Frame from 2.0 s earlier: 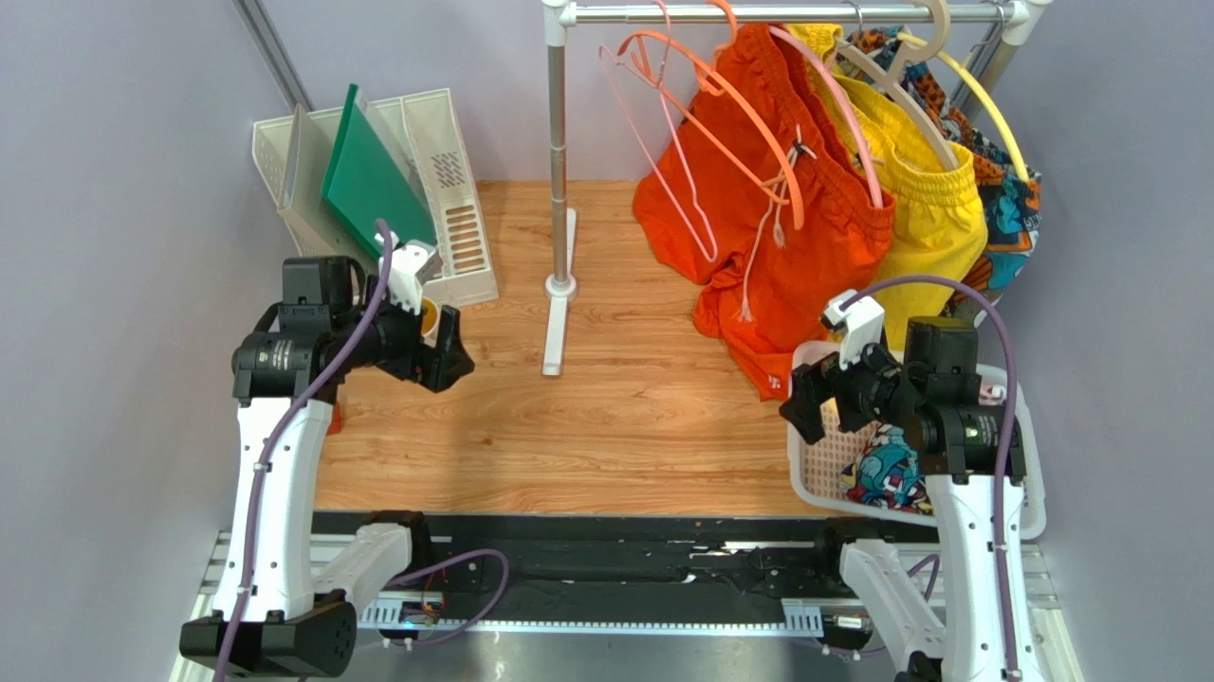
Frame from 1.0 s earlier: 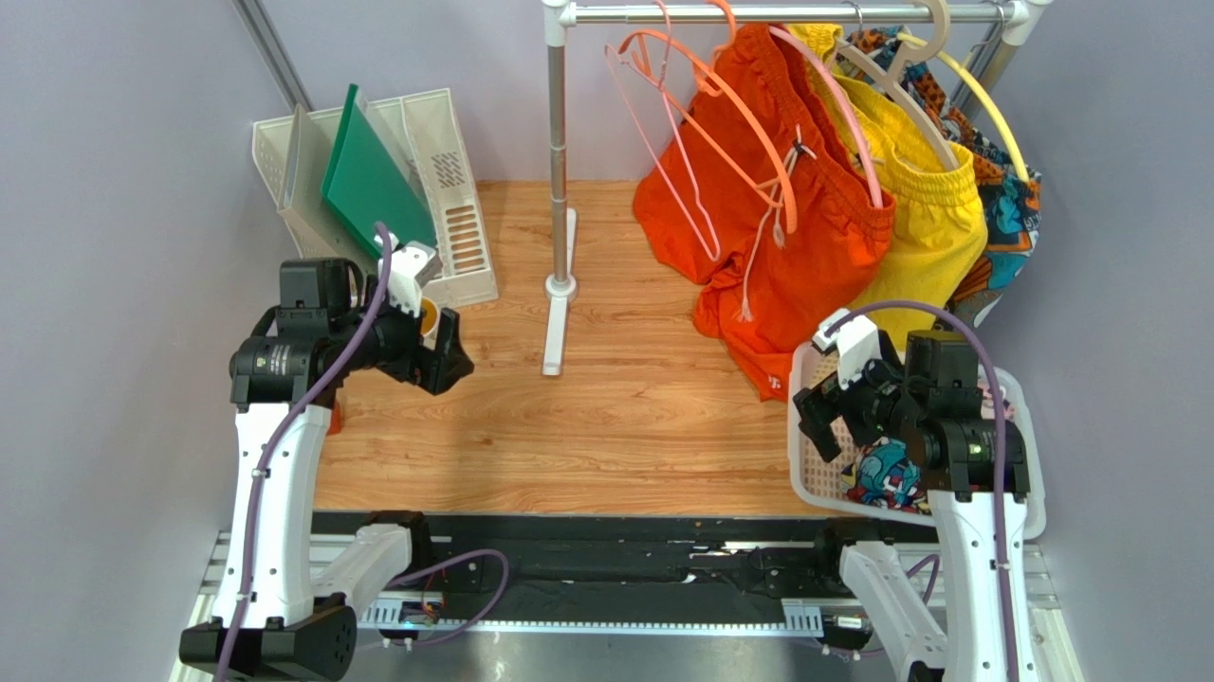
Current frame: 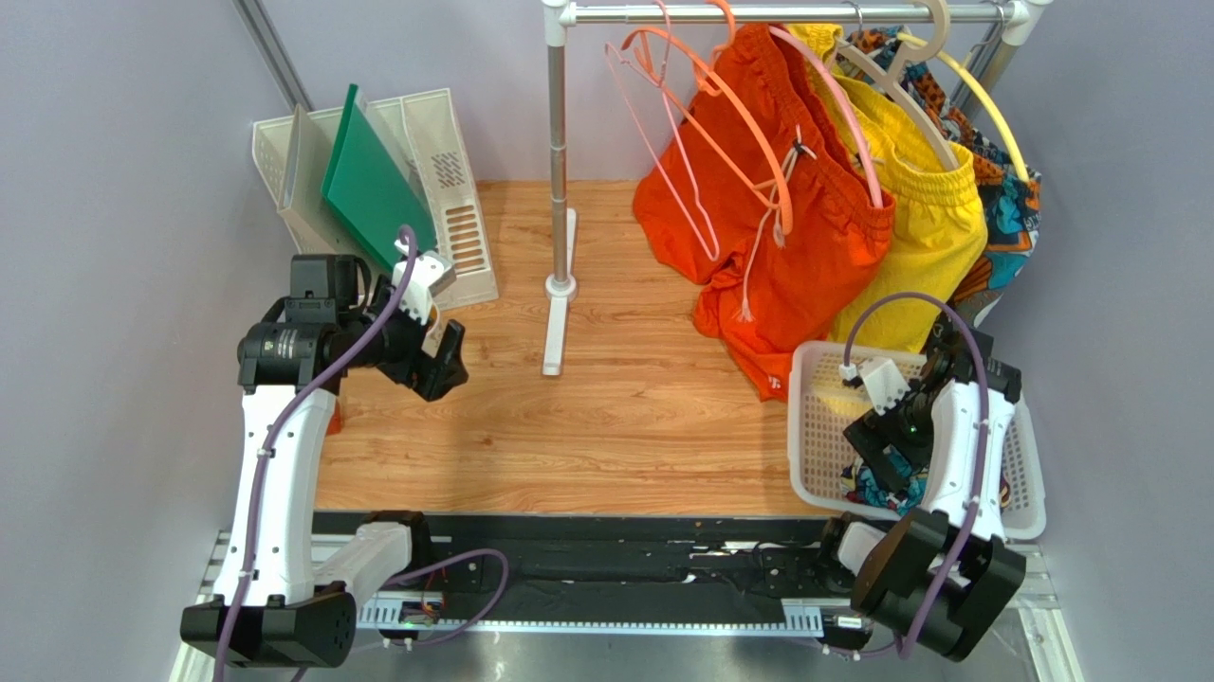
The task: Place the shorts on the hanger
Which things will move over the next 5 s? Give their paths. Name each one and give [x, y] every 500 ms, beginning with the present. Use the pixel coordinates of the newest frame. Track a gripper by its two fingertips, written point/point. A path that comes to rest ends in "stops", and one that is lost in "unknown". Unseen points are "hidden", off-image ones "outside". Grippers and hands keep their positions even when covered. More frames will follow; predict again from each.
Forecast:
comic-print shorts: [907, 462] [893, 424] [799, 359] [668, 445] [645, 426] [676, 444] [679, 451] [635, 436] [544, 382] [616, 474] [616, 474]
robot's left gripper: [423, 343]/[466, 375] [431, 337]/[472, 368] [430, 302]/[474, 334] [426, 281]/[474, 307] [431, 294]/[478, 316] [441, 331]/[480, 362] [433, 336]/[474, 368] [431, 337]/[473, 367] [440, 318]/[481, 345] [514, 370]/[530, 414] [587, 381]/[599, 417]
robot's right gripper: [884, 489]/[928, 455] [914, 399]/[914, 398] [823, 320]/[823, 319] [704, 379]/[704, 378] [670, 418]/[673, 392] [676, 476]/[681, 422] [604, 442]/[607, 420] [590, 402]/[590, 401] [676, 458]/[671, 424] [700, 437]/[717, 396] [707, 446]/[726, 415]

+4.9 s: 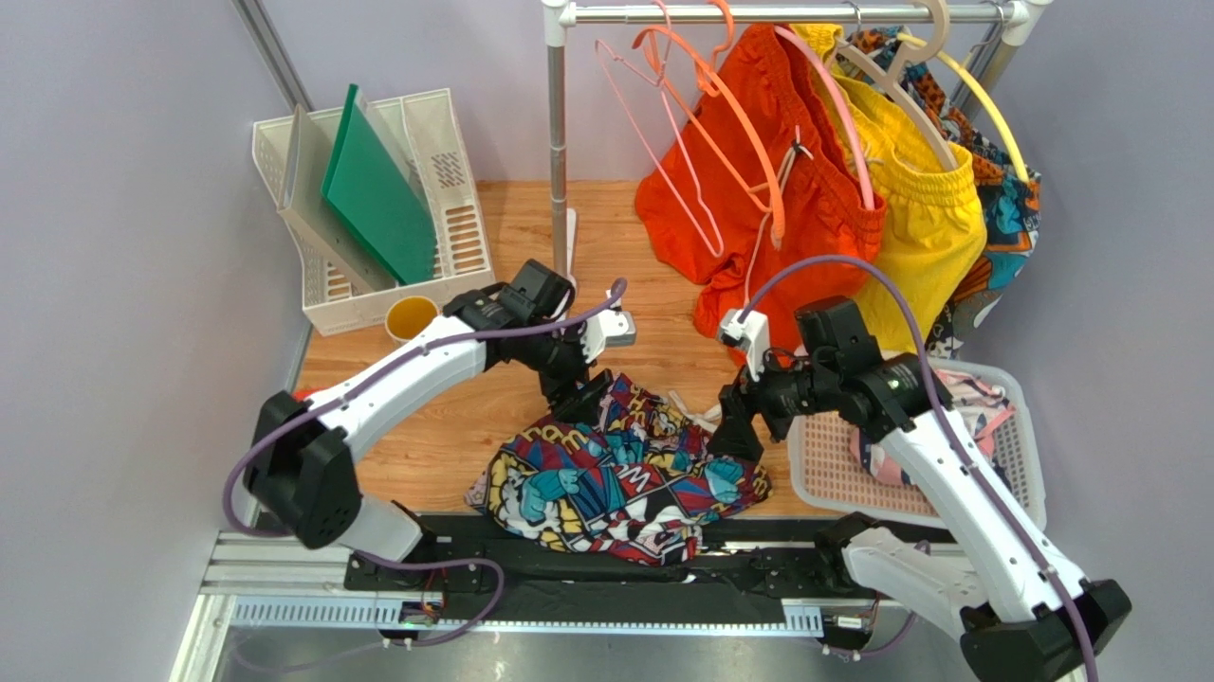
comic-print shorts: [616, 474] [616, 474] [616, 474] [577, 445] [594, 465] [601, 470] [601, 469] [594, 460] [554, 397] [553, 417] [580, 471]
robot's left gripper: [588, 383]/[598, 422] [596, 360]/[613, 392] [622, 401]/[622, 401] [596, 362]/[596, 362] [564, 514]/[564, 514] [531, 536]/[531, 536] [527, 530]/[527, 530] [527, 496]/[527, 496] [490, 340]/[490, 340] [593, 395]/[593, 395] [586, 364]/[585, 403]
robot's right gripper: [709, 448]/[728, 414] [714, 454]/[733, 427] [728, 458]/[743, 428] [735, 449]/[750, 409] [730, 448]/[744, 400] [715, 501]/[712, 445] [682, 496]/[668, 442] [678, 478]/[677, 477] [612, 208]/[612, 208] [542, 297]/[543, 289] [694, 381]/[716, 334]

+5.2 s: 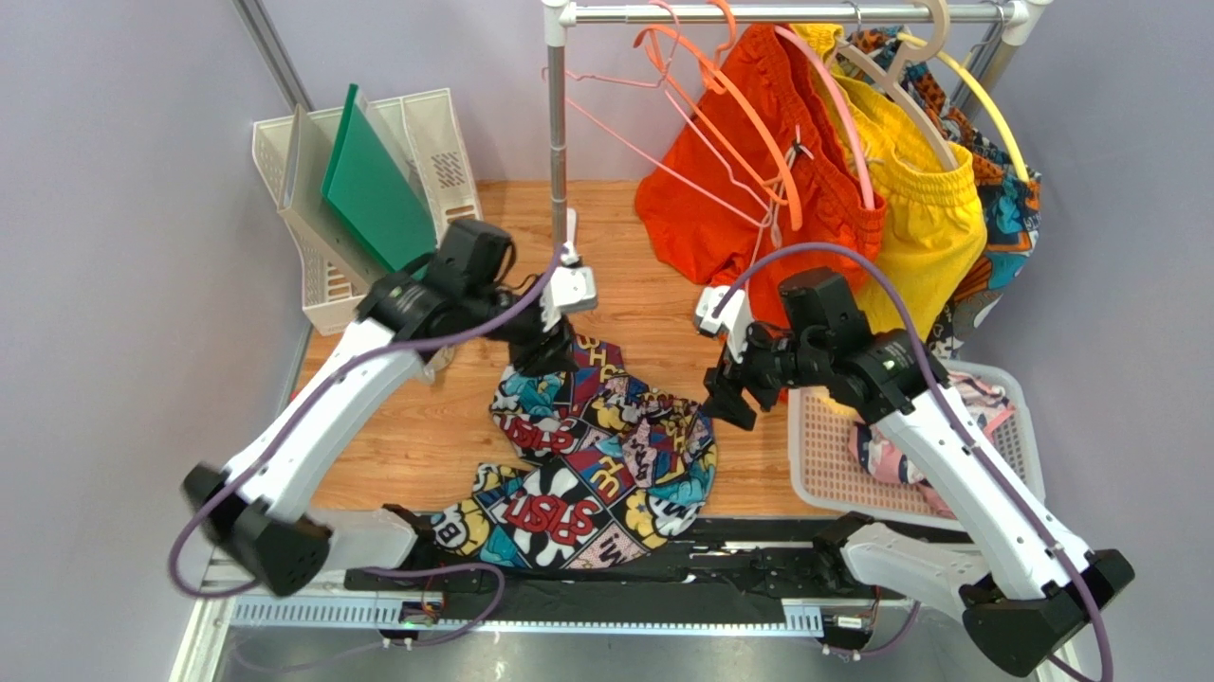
robot's left gripper: [576, 340]/[580, 368] [555, 404]/[561, 421] [525, 449]/[525, 449] [549, 391]/[553, 401] [544, 367]/[553, 383] [644, 379]/[652, 395] [647, 392]/[660, 410] [640, 374]/[657, 390] [654, 395]/[659, 399] [616, 328]/[619, 333] [637, 388]/[650, 399]
robot's right gripper: [703, 409]/[718, 369] [667, 441]/[686, 403] [677, 454]/[677, 454] [646, 448]/[664, 411] [661, 451]/[661, 451] [742, 496]/[742, 496] [755, 510]/[755, 509] [757, 511]/[757, 510] [758, 509]/[758, 508] [761, 472]/[761, 471] [759, 476]/[759, 476]

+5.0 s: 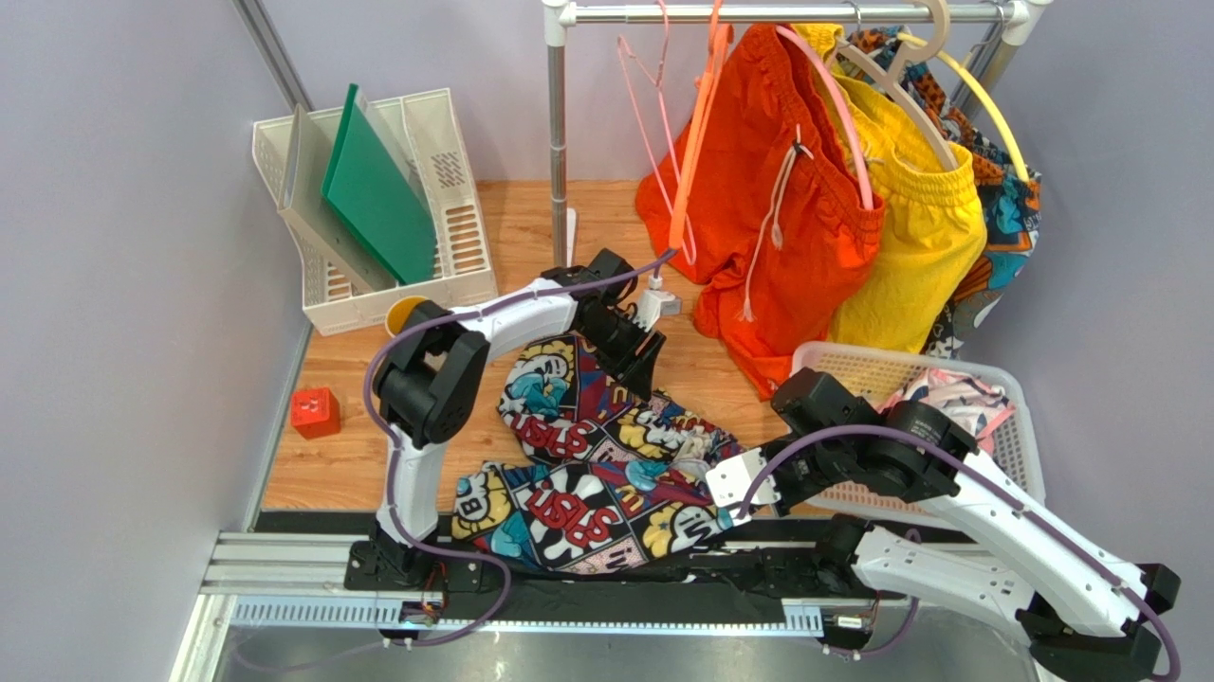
comic-print shorts: [594, 466] [596, 466] [615, 426] [625, 351] [594, 412] stops
robot's left gripper: [637, 388]/[650, 399] [658, 408]/[659, 409] [583, 322]/[583, 322] [506, 263]/[506, 263] [521, 407]/[521, 407] [512, 446]/[509, 471] [535, 377]/[543, 410] [528, 235]/[557, 286] [513, 230]/[545, 280] [512, 238]/[545, 287] [513, 242]/[546, 291]
robot's right gripper: [759, 476]/[759, 476] [761, 481]/[761, 481] [774, 413]/[774, 413] [778, 292]/[778, 292] [708, 416]/[708, 415] [715, 473]/[685, 452] [699, 464]/[684, 422] [700, 234]/[736, 191] [658, 152]/[692, 133] [670, 146]/[705, 134] [656, 158]/[674, 152]

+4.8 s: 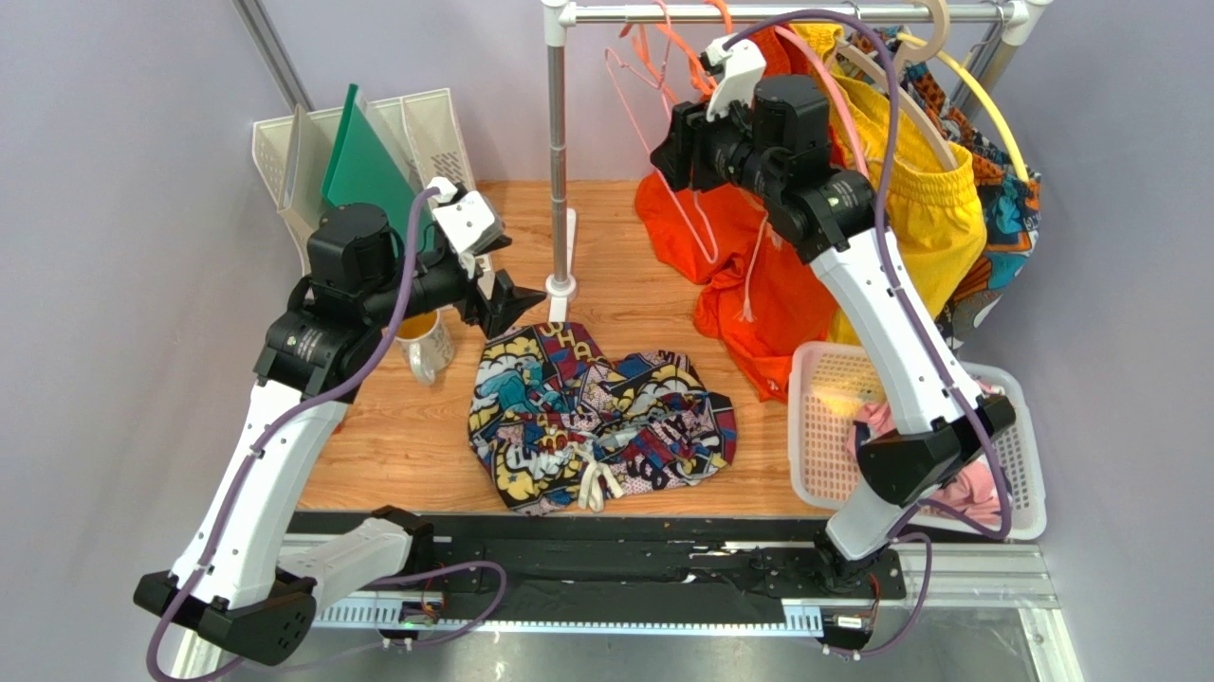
pink wire hanger: [666, 136] [651, 136] [669, 135] [688, 233] [664, 368] [655, 398] [672, 408] [684, 420] [719, 421] [716, 430] [719, 446]
robot's left gripper: [513, 242]/[546, 291] [514, 242]/[546, 291] [507, 240]/[543, 288] [511, 265]/[545, 314] [538, 341]/[547, 396] [570, 413]/[570, 413] [573, 423]/[573, 423] [541, 357]/[550, 378] [525, 391]/[534, 403] [511, 415]/[520, 426] [522, 438]/[522, 438]
robot's right gripper: [657, 155]/[685, 145] [660, 150]/[661, 149] [683, 128]/[683, 128] [709, 243]/[710, 243] [719, 397]/[719, 397] [708, 428]/[708, 406] [674, 404]/[673, 389] [690, 408]/[690, 407] [684, 400]/[684, 399] [679, 407]/[679, 406] [696, 435]/[696, 435]

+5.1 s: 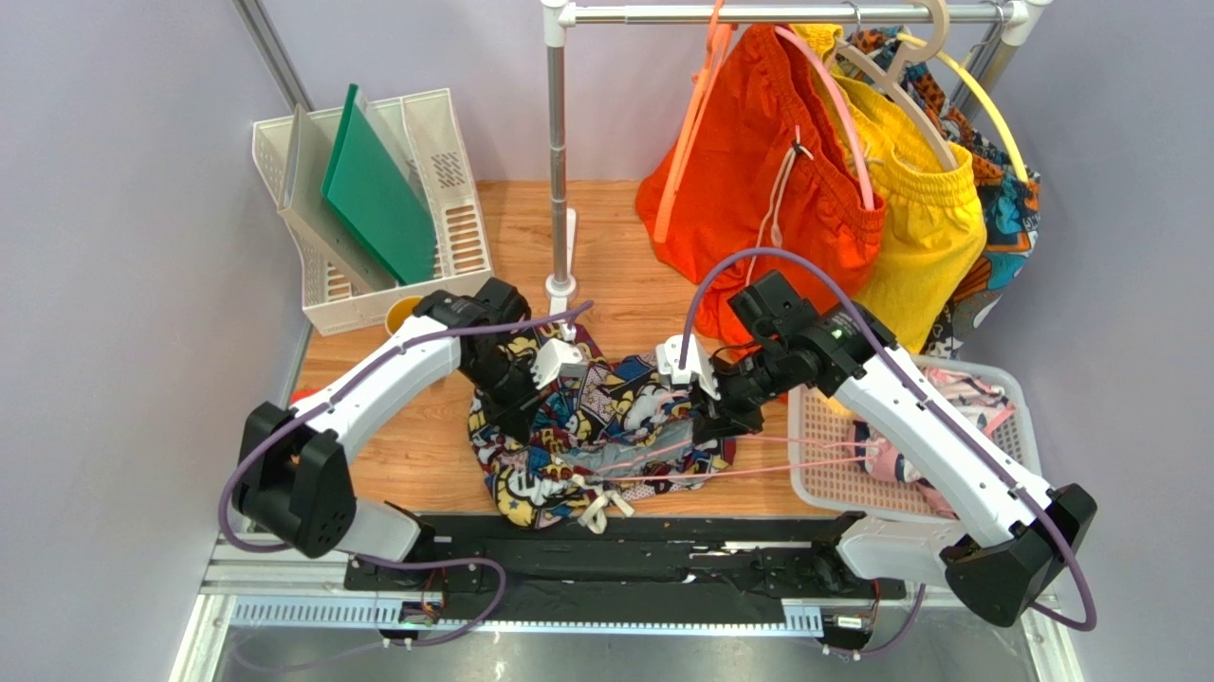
pink wire hanger: [721, 451] [666, 439] [636, 438] [631, 439] [627, 439] [617, 436] [615, 430] [622, 419] [622, 449] [626, 483] [626, 481]
robot's left gripper: [528, 442]/[528, 442] [529, 448]/[529, 448] [509, 433]/[510, 443] [502, 463]/[501, 470] [521, 445]/[521, 445] [515, 432]/[513, 476] [528, 447]/[528, 460] [525, 450]/[525, 450] [521, 456]/[521, 456] stops
robot's right gripper: [696, 437]/[696, 436] [639, 420]/[638, 419] [607, 425]/[606, 424] [607, 424]/[606, 424] [603, 425]/[603, 424] [597, 420]/[597, 419] [597, 408]/[597, 407] [651, 372]/[663, 331] [695, 389]/[709, 371] [669, 460]/[685, 442] [664, 453]/[675, 438]

